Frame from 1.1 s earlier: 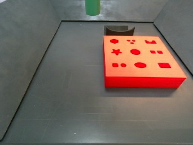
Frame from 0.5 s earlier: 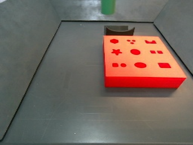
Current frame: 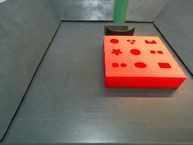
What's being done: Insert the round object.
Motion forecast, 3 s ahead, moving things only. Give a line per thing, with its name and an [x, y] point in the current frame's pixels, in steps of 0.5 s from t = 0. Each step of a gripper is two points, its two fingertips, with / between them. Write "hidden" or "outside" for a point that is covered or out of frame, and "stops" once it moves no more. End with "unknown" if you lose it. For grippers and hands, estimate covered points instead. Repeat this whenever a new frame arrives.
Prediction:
green cylinder: [121, 9] [133, 10] [136, 8] [137, 18] [138, 27] [138, 37] [141, 38]
gripper: outside outside outside [153, 2]/[139, 3] [154, 21]/[141, 22] [145, 34]/[133, 33] [147, 36]/[136, 35]

